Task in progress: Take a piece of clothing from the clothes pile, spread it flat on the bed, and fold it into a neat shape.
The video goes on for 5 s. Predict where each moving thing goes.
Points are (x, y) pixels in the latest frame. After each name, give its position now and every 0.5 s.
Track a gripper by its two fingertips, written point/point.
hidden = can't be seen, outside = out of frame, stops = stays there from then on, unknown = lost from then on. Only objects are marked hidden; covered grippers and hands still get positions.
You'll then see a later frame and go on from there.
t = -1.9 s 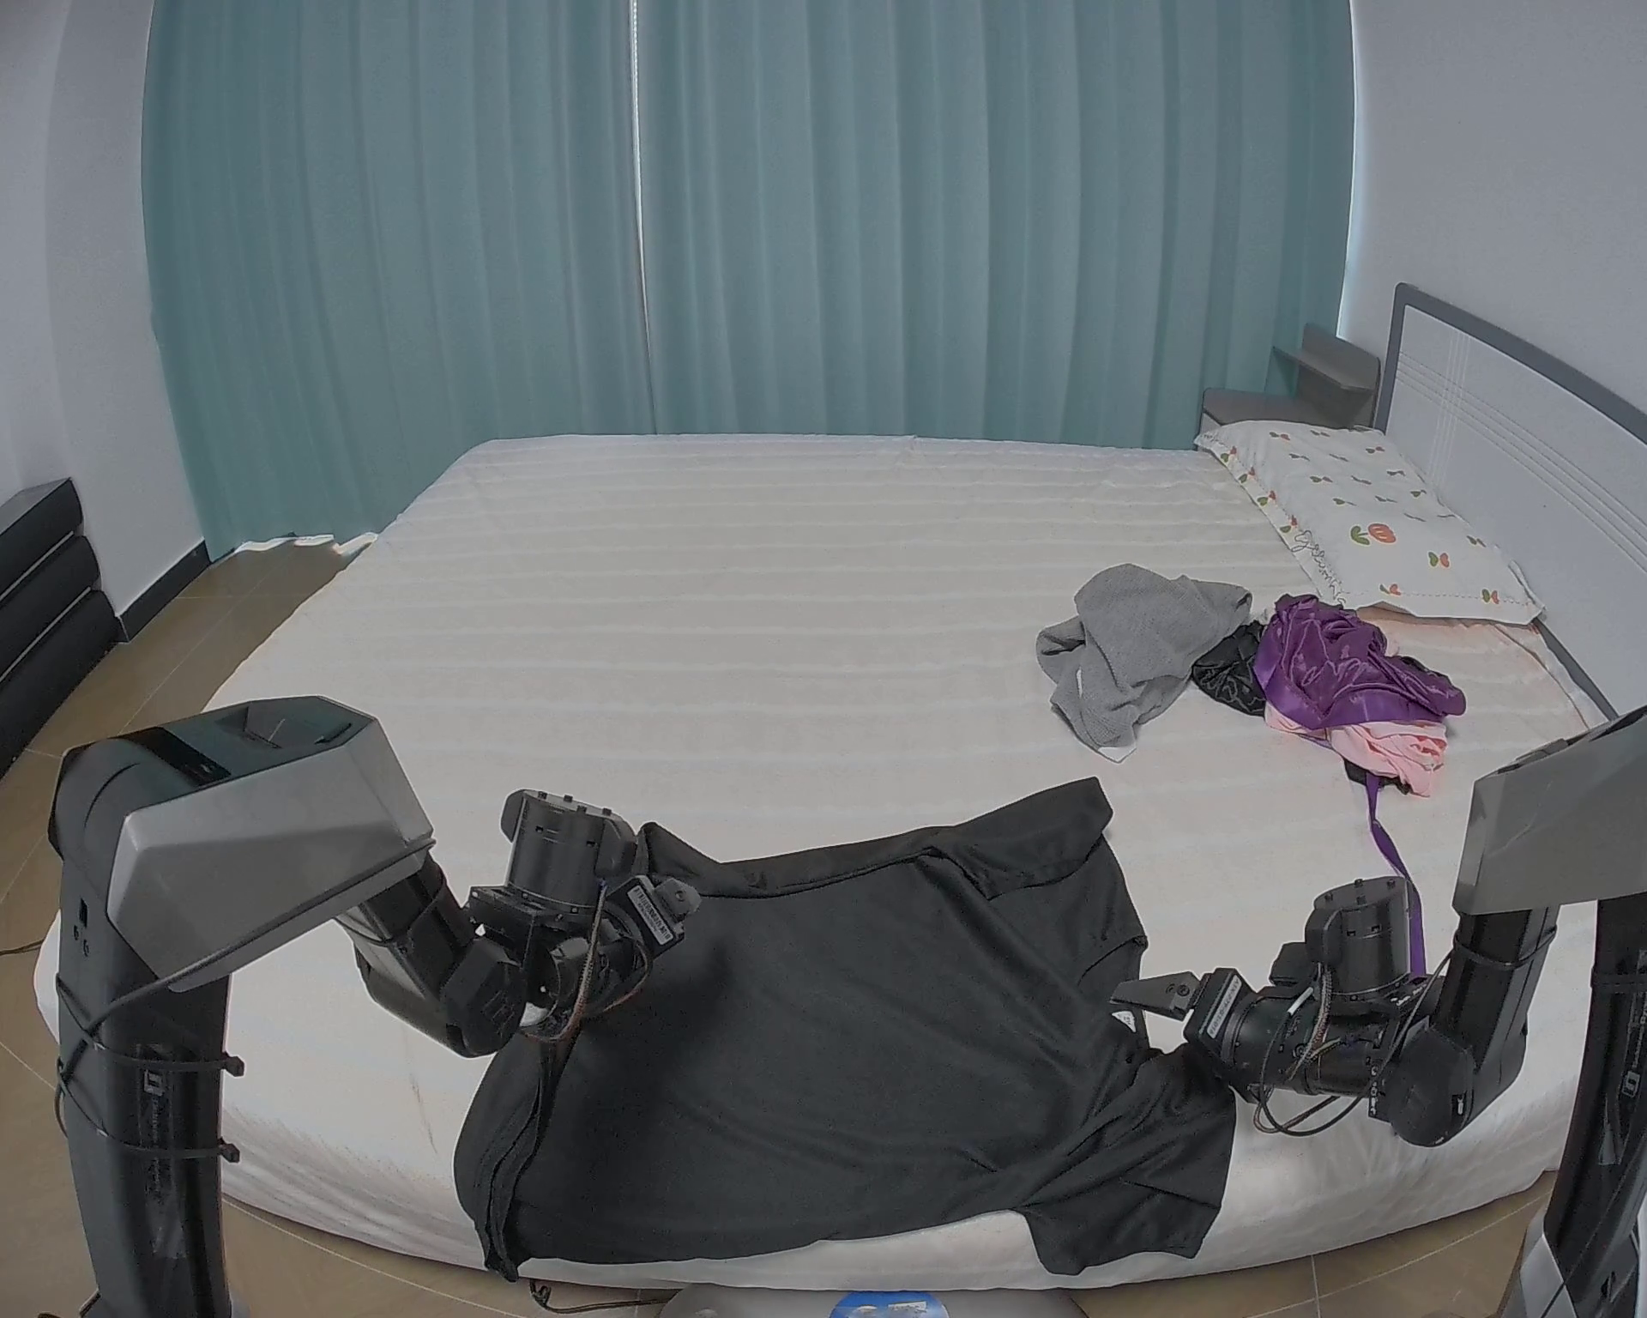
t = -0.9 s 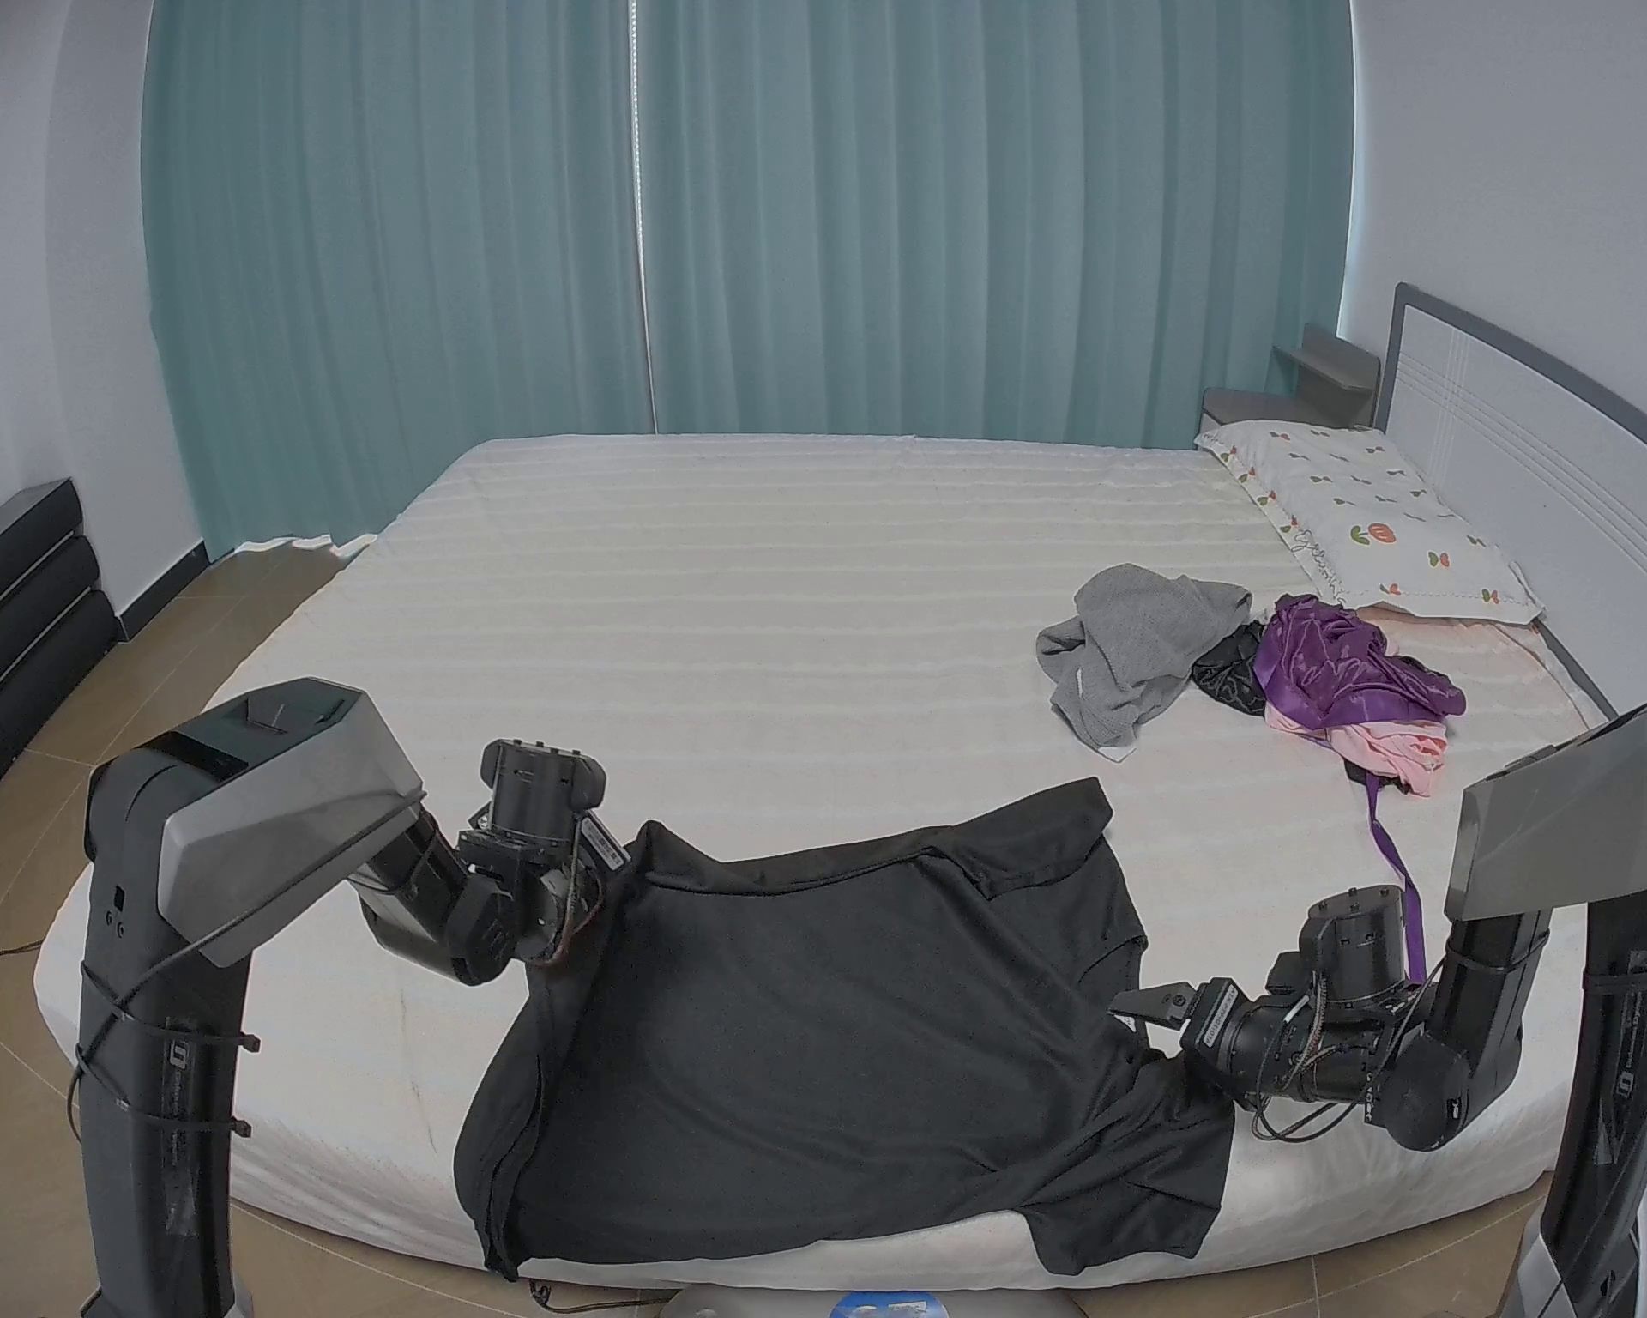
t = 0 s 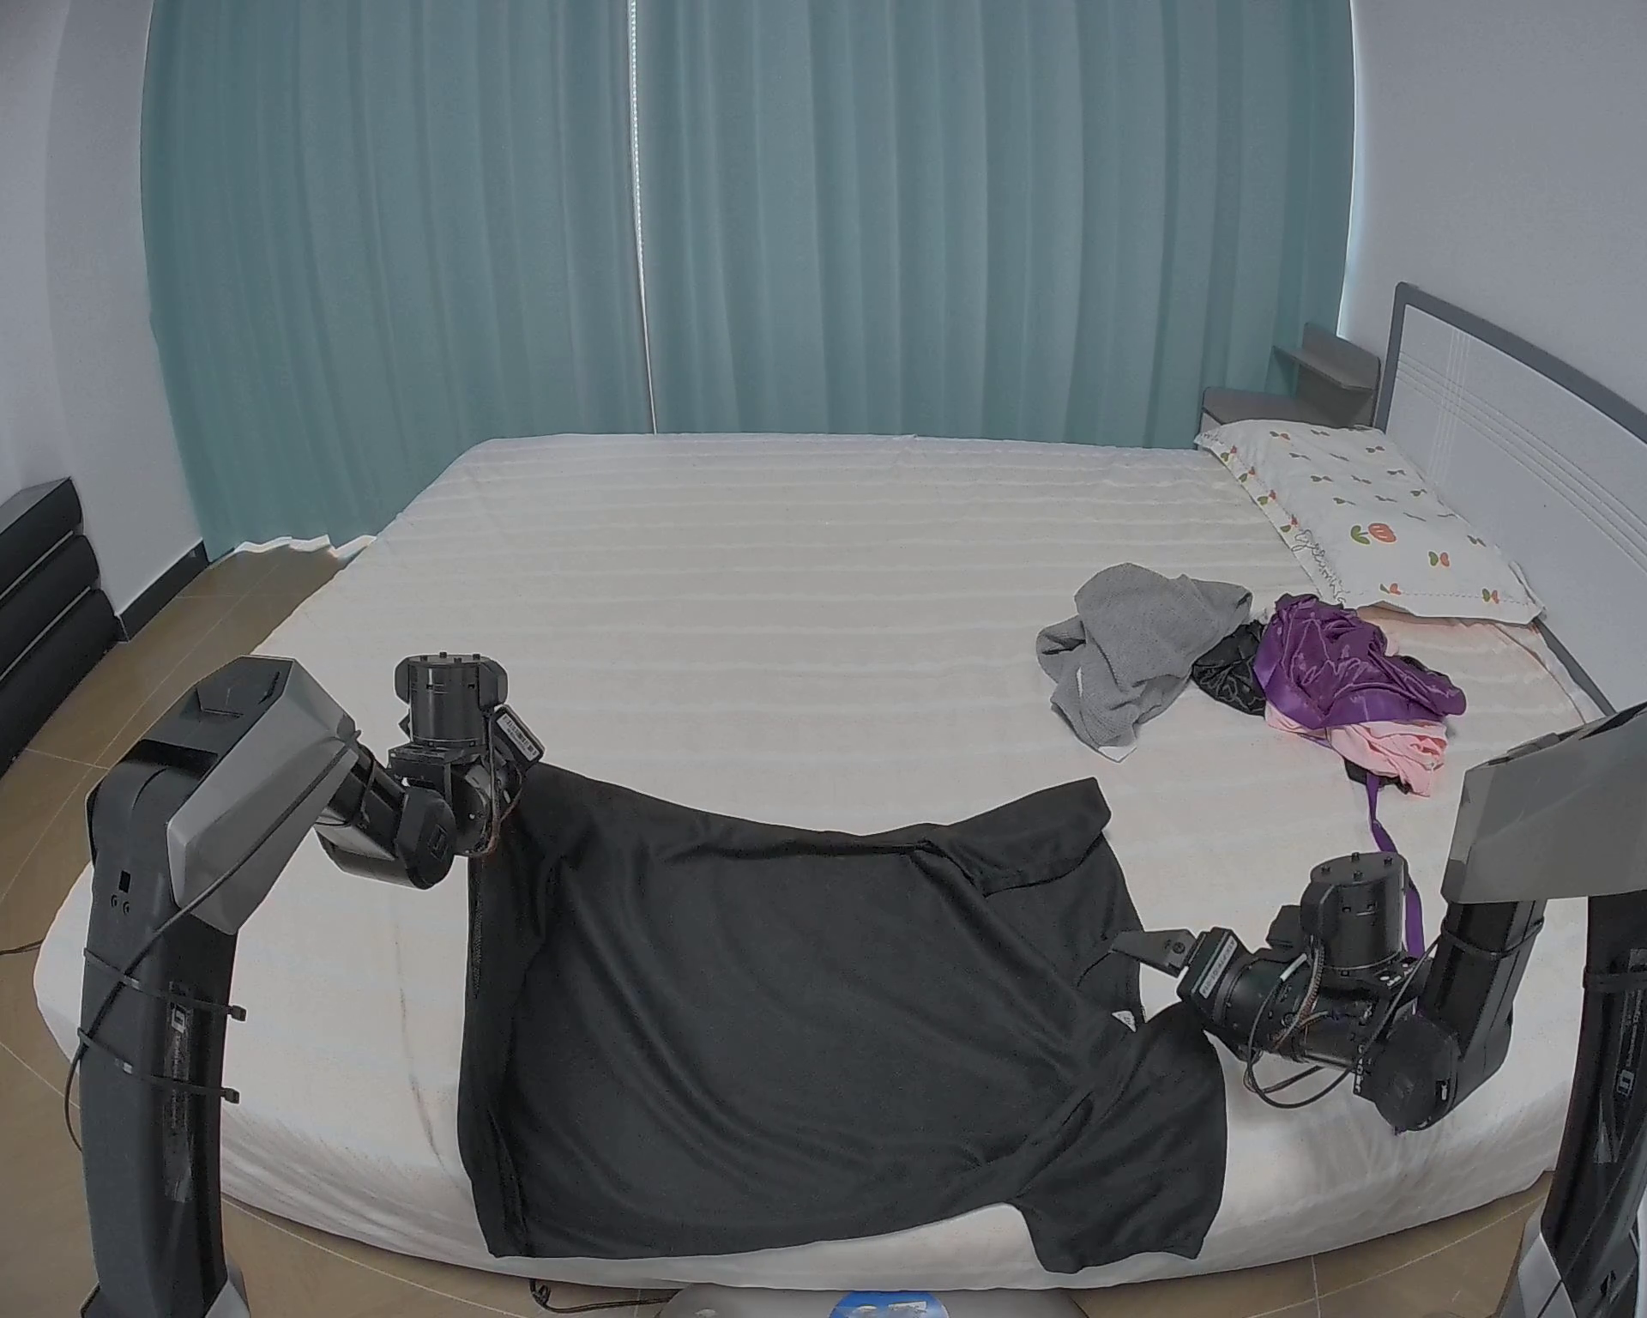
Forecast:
black T-shirt: (823, 1030) (816, 1013) (811, 1004) (813, 1007) (813, 1009) (813, 1009) (817, 997) (828, 971) (835, 956) (837, 964) (839, 971)
robot's left gripper: (489, 754)/(493, 750) (478, 716)/(482, 713) (476, 702)/(481, 698) (480, 719)/(485, 716) (486, 734)/(490, 731) (484, 733)/(489, 730) (482, 723)/(487, 719) (493, 722)/(497, 719) (507, 716)/(511, 713) (487, 762)/(550, 712) (453, 833)/(529, 775)
robot's right gripper: (1120, 947)/(1182, 1010) (1117, 927)/(1193, 976) (1188, 836)/(1262, 885) (1086, 830)/(1161, 873) (1039, 832)/(1119, 867) (1082, 854)/(1092, 858) (1106, 800)/(1110, 802) (1137, 750)/(1142, 753) (1153, 722)/(1157, 726) (1103, 734)/(1172, 780) (1133, 759)/(1200, 820)

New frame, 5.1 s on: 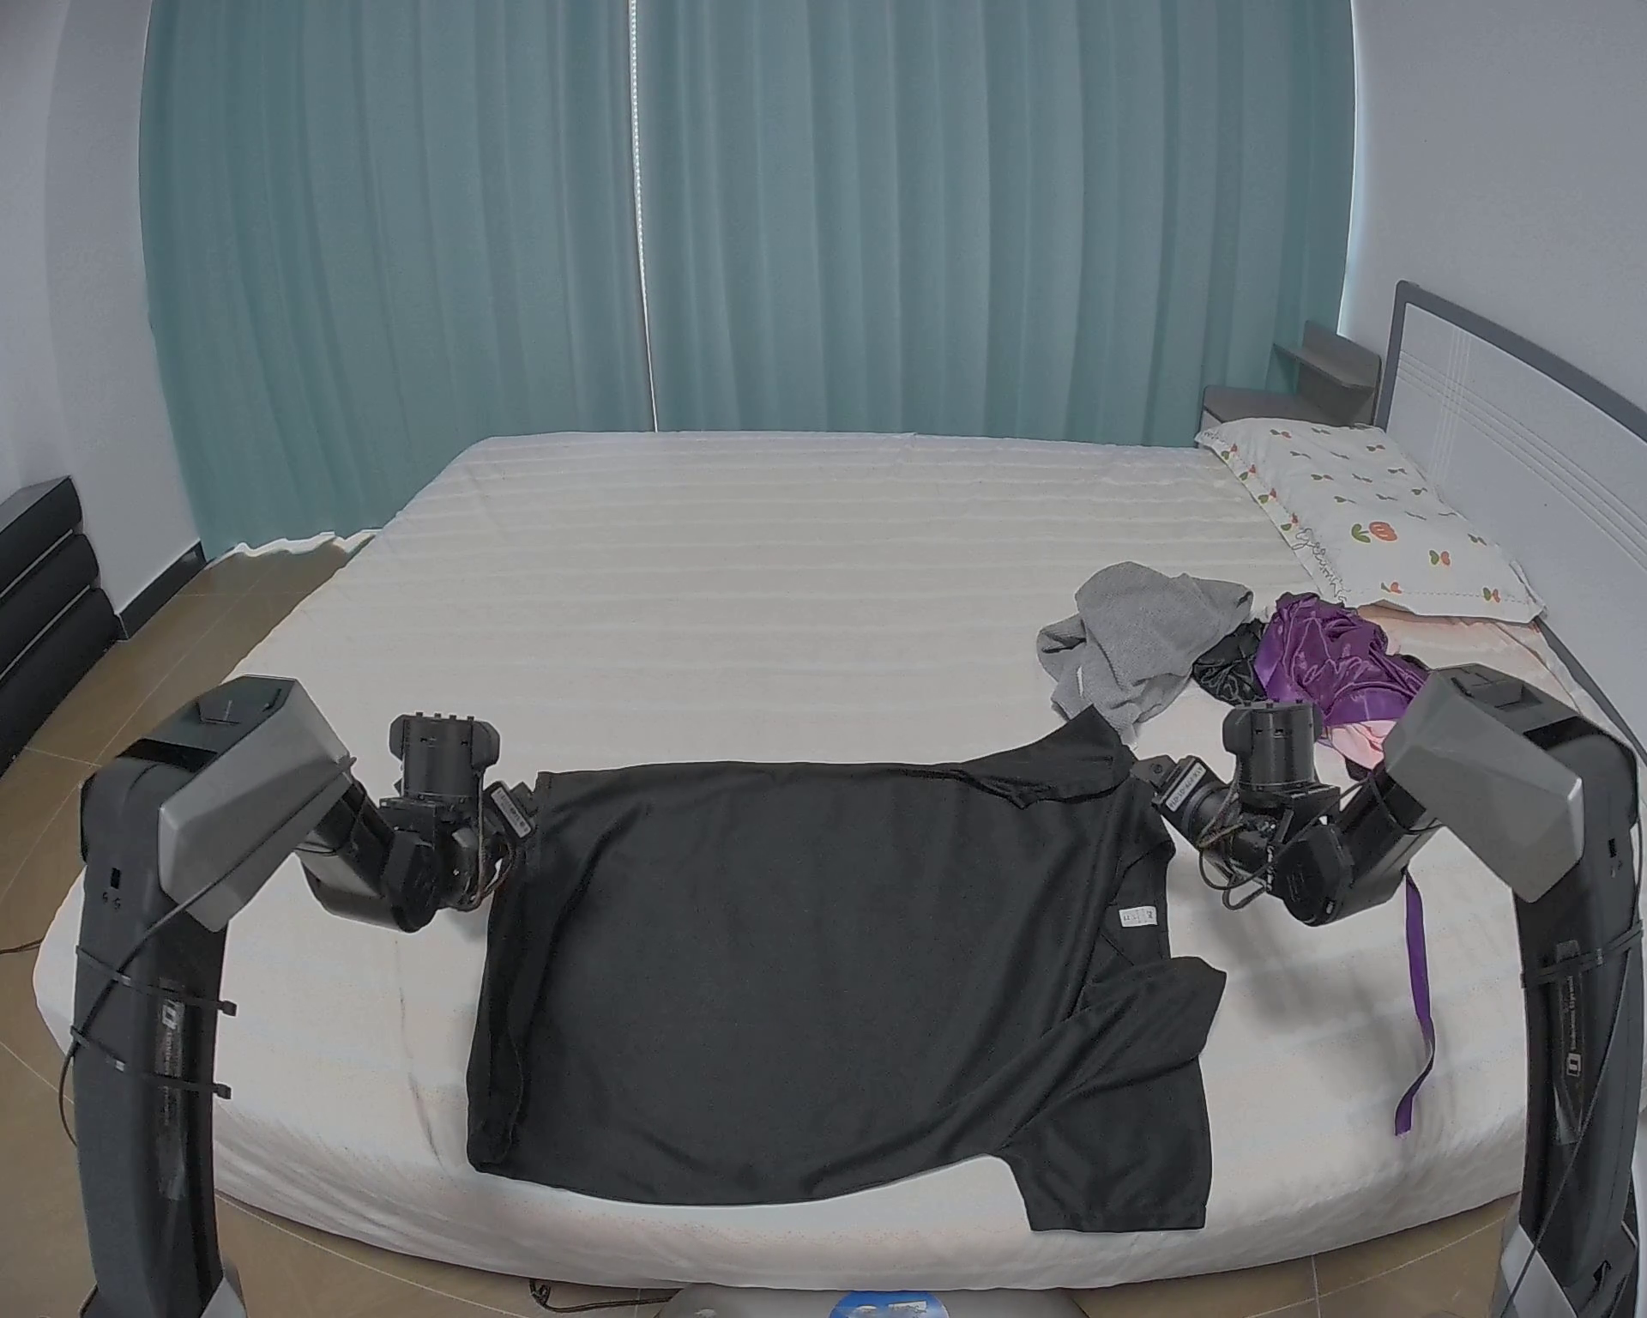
black T-shirt: (839, 973) (839, 973) (839, 956) (839, 924) stops
robot's left gripper: (449, 860)/(527, 802) (405, 997)/(480, 924) (421, 1066)/(485, 979) (495, 1053)/(563, 961) (534, 1076)/(623, 1005) (478, 1095)/(564, 1027) (405, 1097)/(479, 1025) (400, 1112)/(479, 1048) (438, 1018)/(514, 948) (502, 937)/(578, 866) (496, 949)/(567, 895)
robot's right gripper: (1140, 773)/(1205, 838) (1192, 888)/(1250, 967) (1204, 931)/(1243, 1025) (1192, 947)/(1234, 1039) (1180, 949)/(1222, 1038) (1179, 957)/(1222, 1045) (1179, 965)/(1222, 1052) (1178, 973)/(1222, 1060) stops

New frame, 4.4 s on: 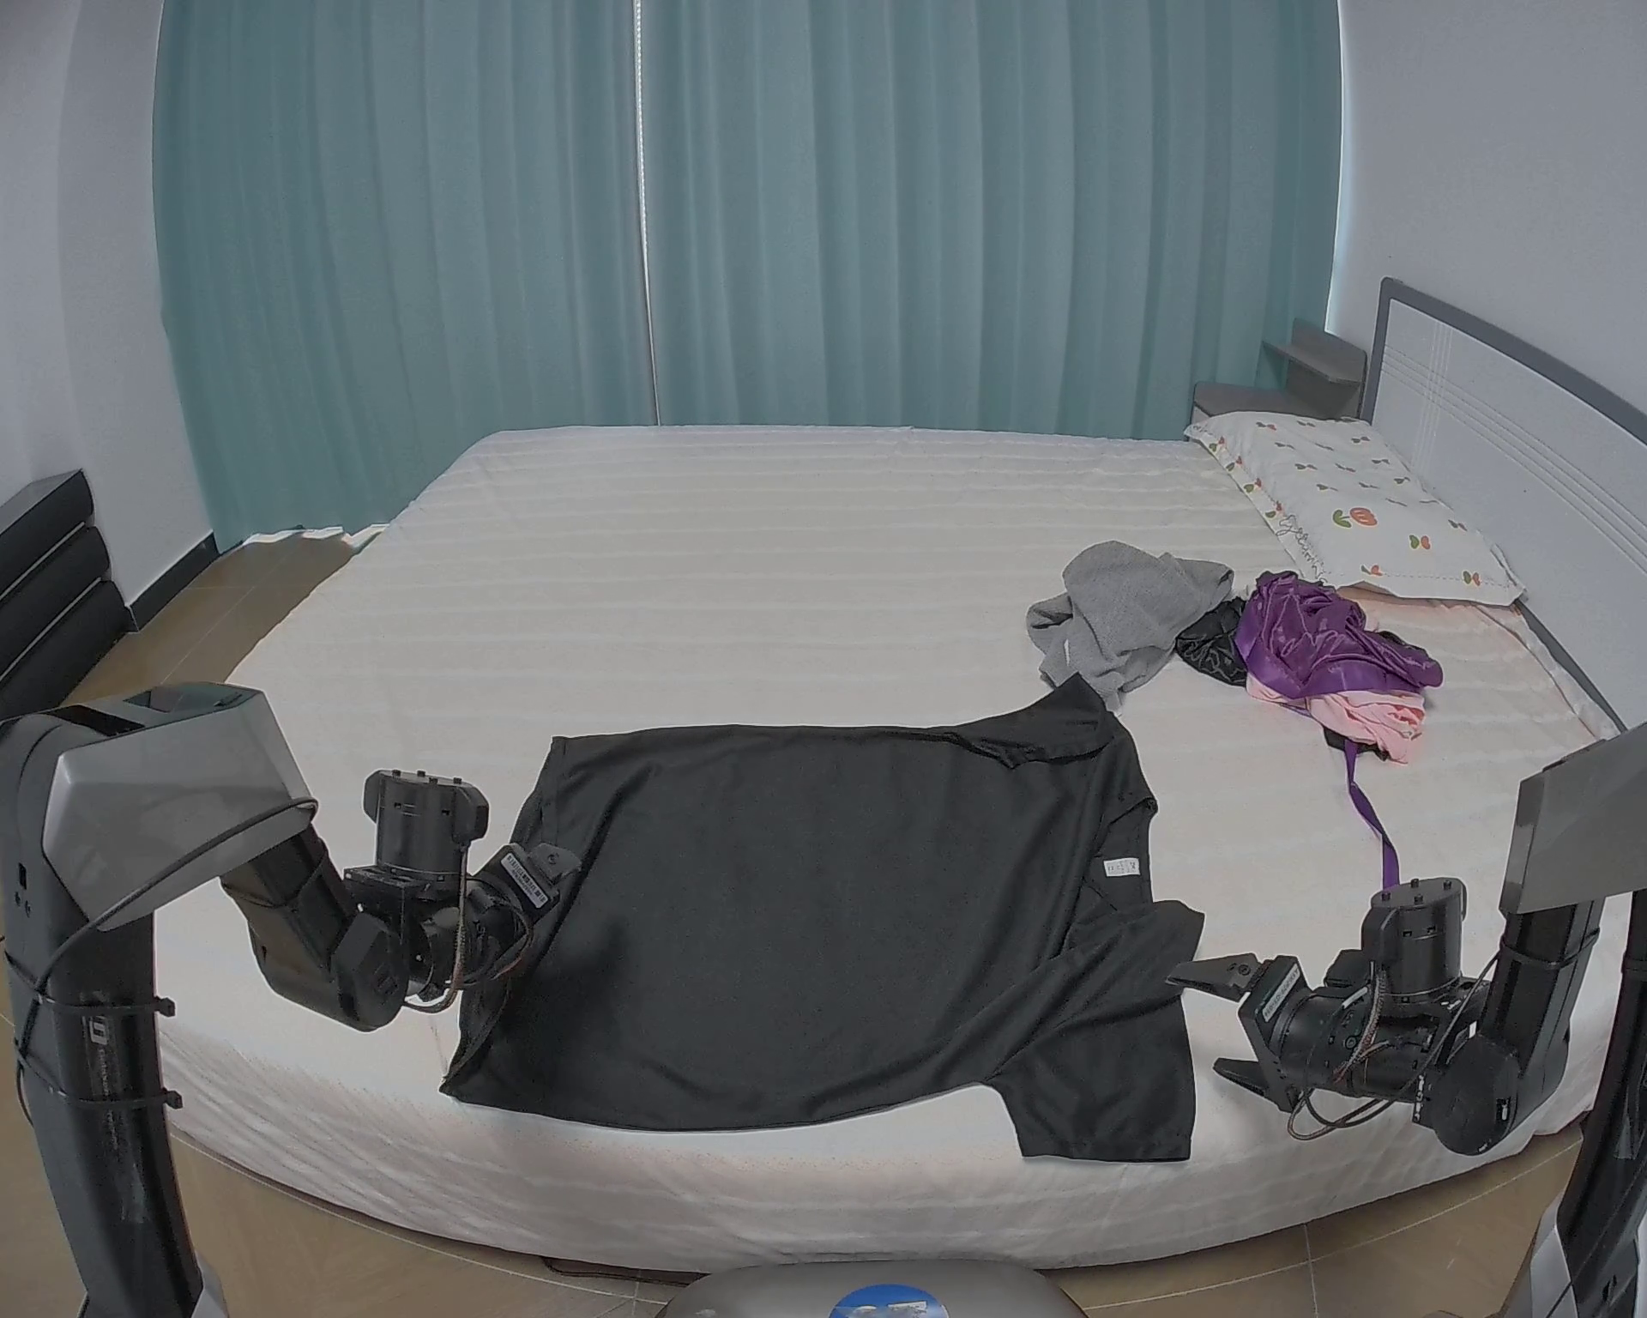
robot's left gripper: (494, 938)/(570, 866) (498, 950)/(576, 886) (500, 923)/(504, 919) (466, 912)/(477, 901) (443, 910)/(499, 827) (439, 886)/(488, 797) (490, 830)/(541, 744) (525, 777)/(578, 700) (516, 806)/(572, 735) (541, 798)/(552, 785) (521, 766)/(524, 762)

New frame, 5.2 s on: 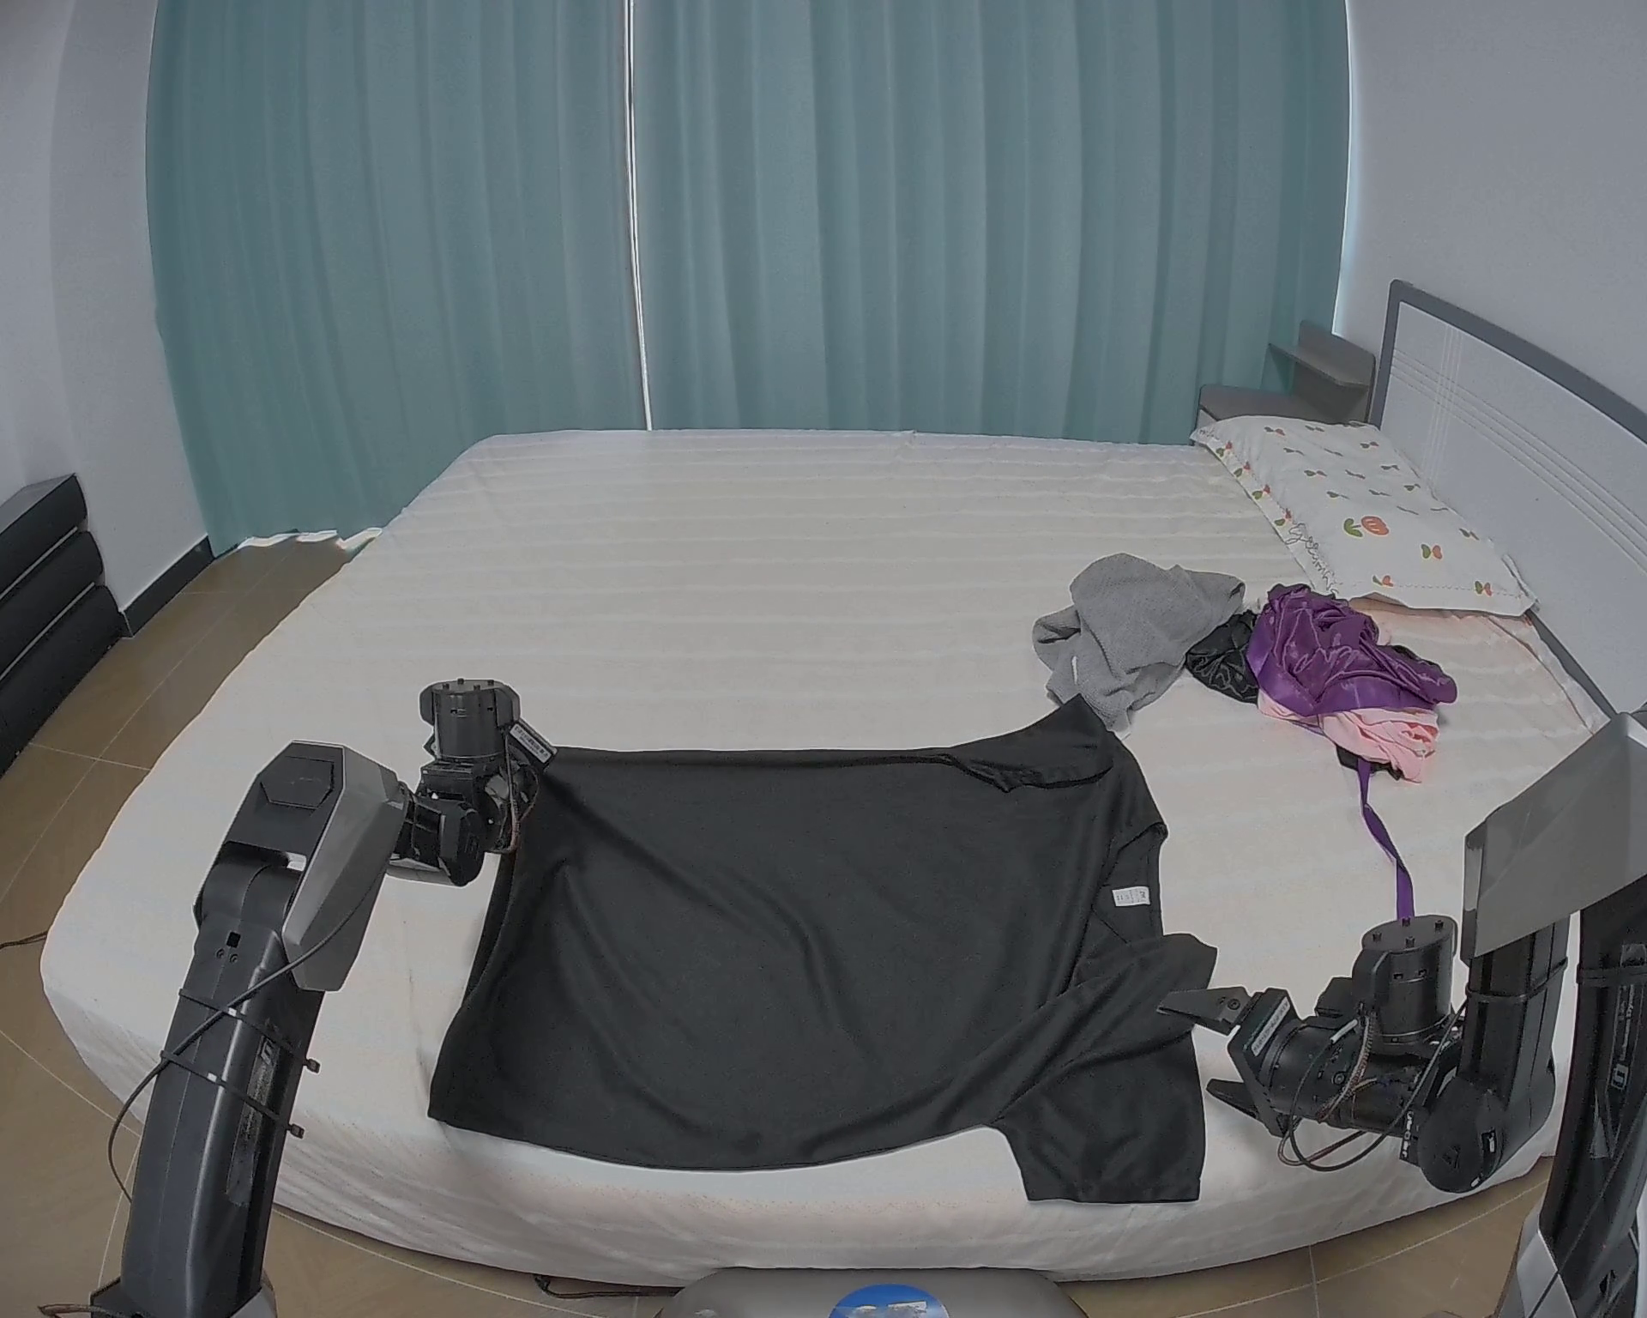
black T-shirt: (826, 947) (823, 947) (823, 947) (823, 947) (823, 918) (823, 901) (823, 901) (823, 901) (828, 904) stops
robot's left gripper: (513, 759)/(516, 755) (489, 768)/(515, 735) (464, 818)/(518, 746) (430, 919)/(489, 834) (436, 1044)/(502, 957) (429, 1062)/(514, 1003) (468, 1033)/(473, 1030) (444, 1038)/(449, 1034) stops
robot's right gripper: (1167, 1006)/(1213, 1084) (1166, 1007)/(1212, 1085) (1166, 1007)/(1212, 1085) (1167, 1009)/(1213, 1086) (1165, 1014)/(1212, 1091) (1164, 1019)/(1214, 1093) (1159, 1018)/(1213, 1088) (1139, 1035)/(1211, 1083) (1141, 1059)/(1171, 1073) (1183, 1130)/(1188, 1131) (1152, 1135)/(1206, 1154)

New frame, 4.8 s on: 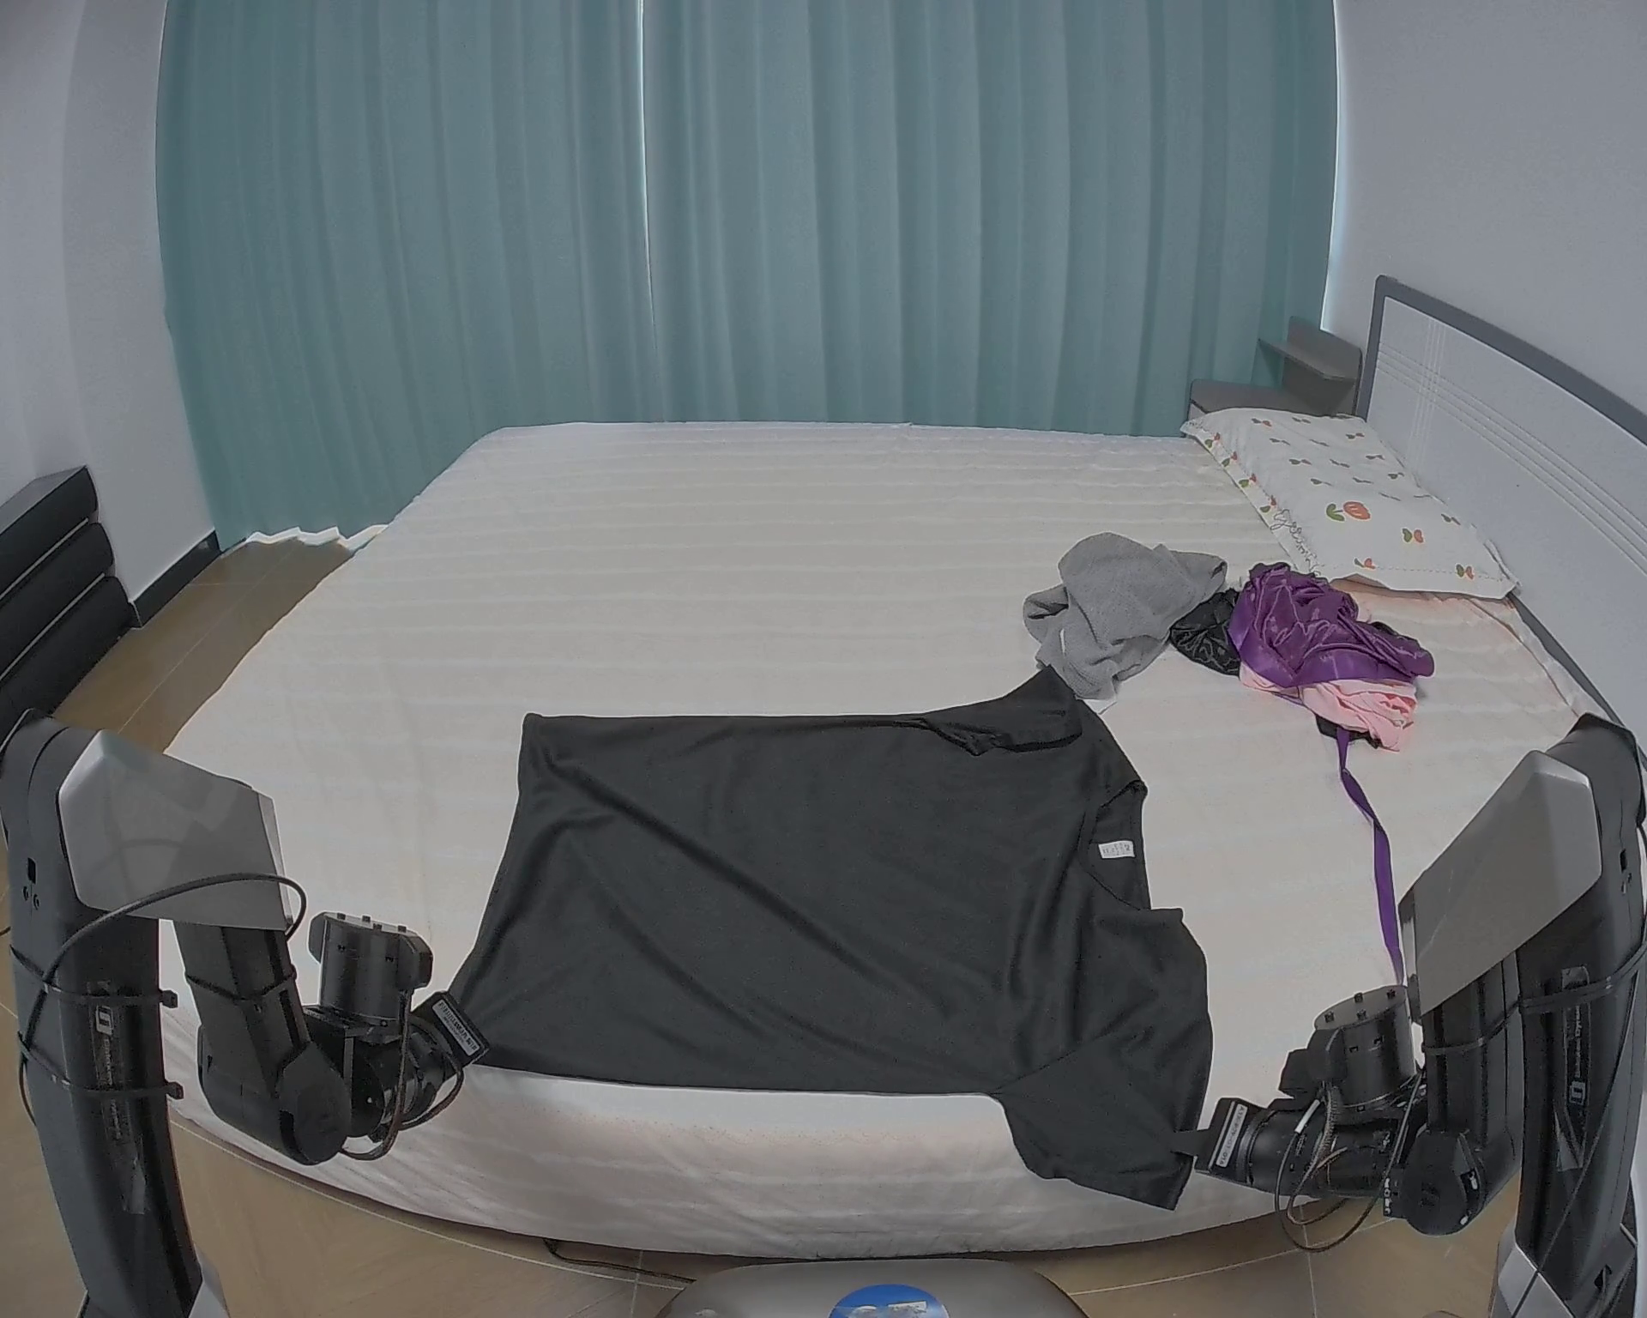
black T-shirt: (836, 911) (836, 911) (836, 911) (839, 912) (841, 916) (841, 917) (841, 920) (841, 922) (846, 922) (880, 932) (887, 954)
robot's left gripper: (444, 1045)/(449, 1041) (444, 1046)/(448, 1043) (443, 1049)/(448, 1045) (441, 1063)/(445, 1060) (429, 1063)/(434, 1060) (419, 1059)/(424, 1056) (407, 1081)/(459, 1049) (377, 1045)/(459, 984) (376, 1031)/(452, 962) (375, 1025)/(450, 955) (392, 1029)/(466, 956)
robot's right gripper: (1179, 1143)/(1185, 1145) (1153, 1061)/(1228, 1098) (1149, 982)/(1217, 1013) (1203, 1019)/(1207, 1021) (1220, 1048)/(1224, 1050) (1230, 1033)/(1234, 1035) (1198, 1024)/(1252, 1057) (1237, 951)/(1291, 1015) (1239, 943)/(1290, 1009) (1237, 944)/(1289, 1010) (1216, 940)/(1271, 1004)

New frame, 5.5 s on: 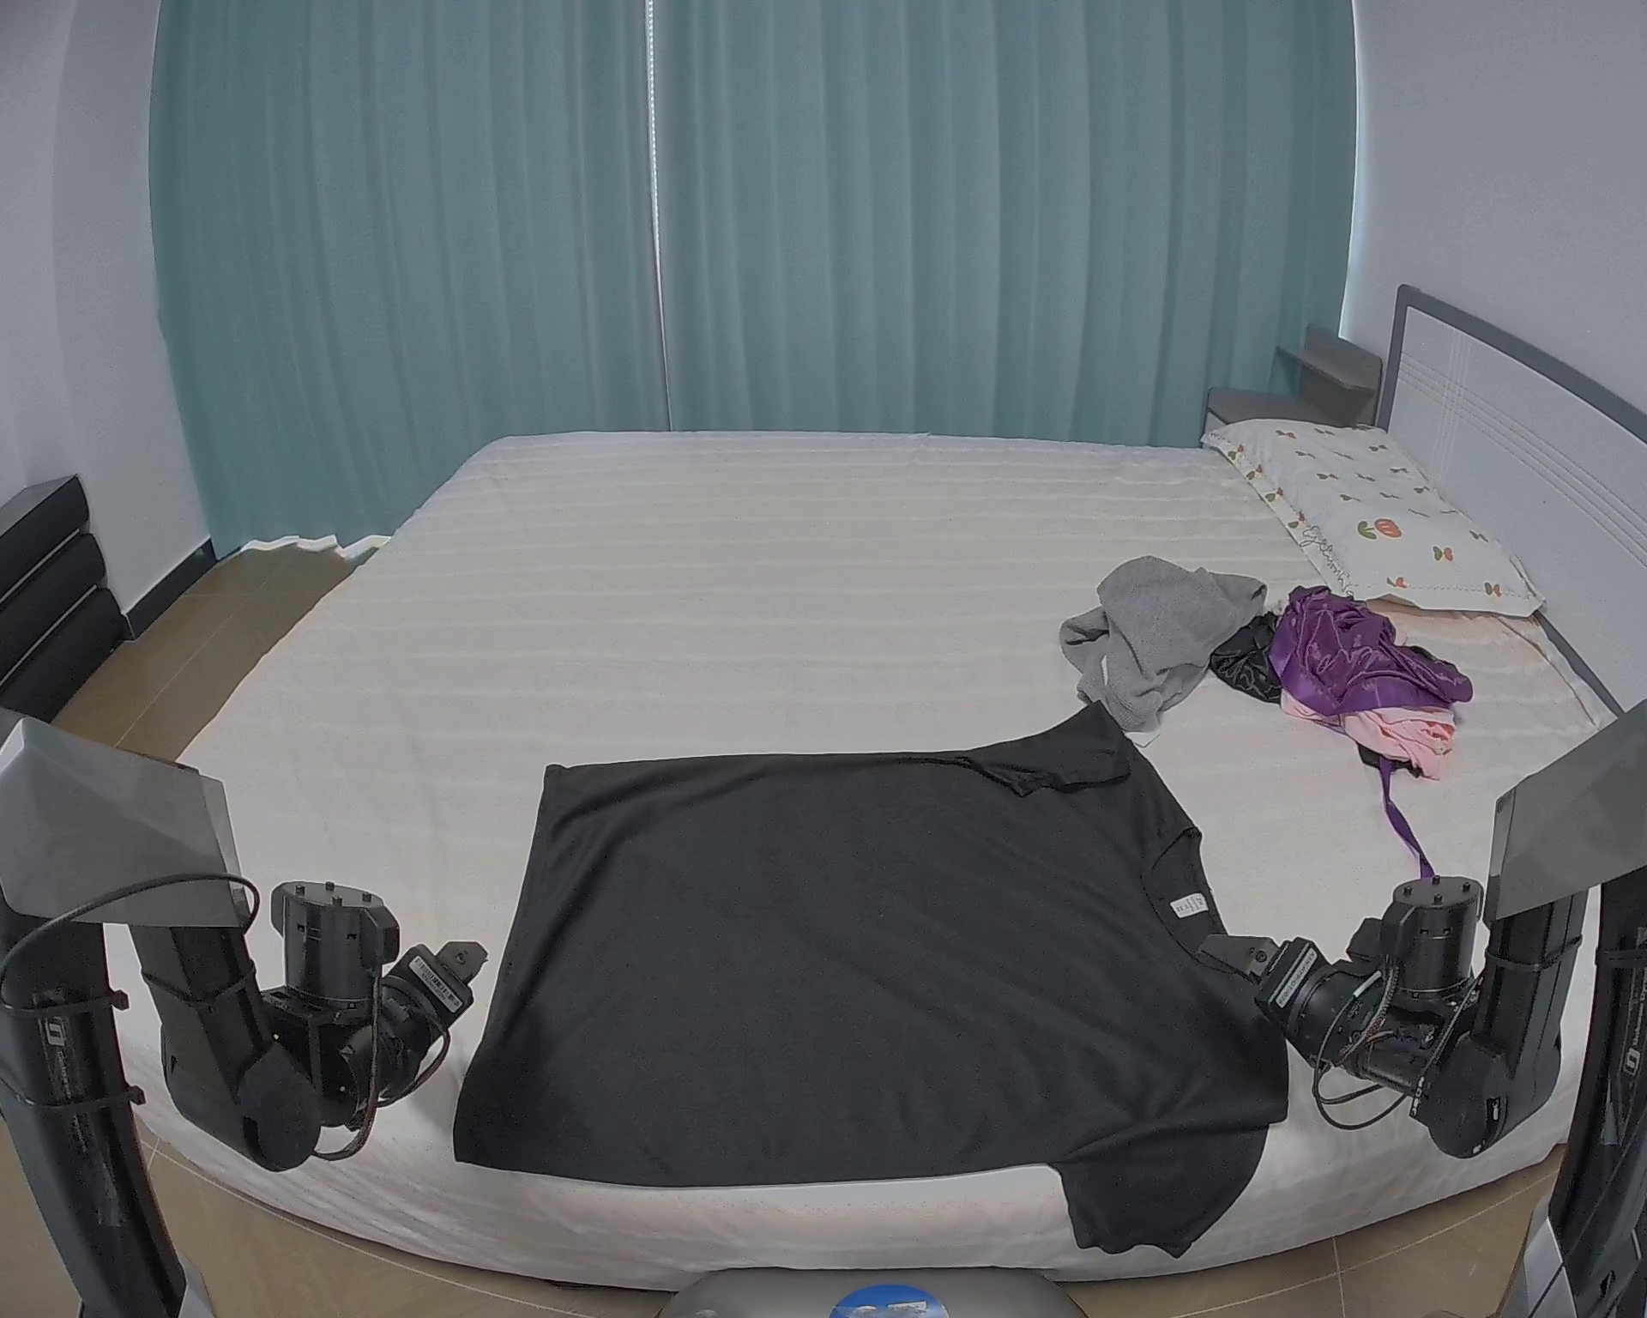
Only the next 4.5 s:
black T-shirt: (885, 978) (844, 981) (844, 989) (841, 1012) stops
robot's left gripper: (403, 1030)/(475, 955) (406, 1022)/(478, 945) (408, 1019)/(476, 940) (411, 1024)/(479, 945) (423, 1030)/(488, 949) (428, 1040)/(494, 959) (429, 1046)/(495, 966) (430, 1049)/(496, 970) (429, 1047)/(495, 968) (434, 962)/(500, 882)
robot's right gripper: (1208, 947)/(1264, 1010) (1200, 948)/(1256, 1010) (1176, 949)/(1235, 1009) (1128, 923)/(1191, 981) (1058, 822)/(1127, 887) (1016, 786)/(1085, 851) (1002, 785)/(1068, 849) (991, 706)/(1054, 759) (1018, 627)/(1084, 666) (1069, 659)/(1131, 710)

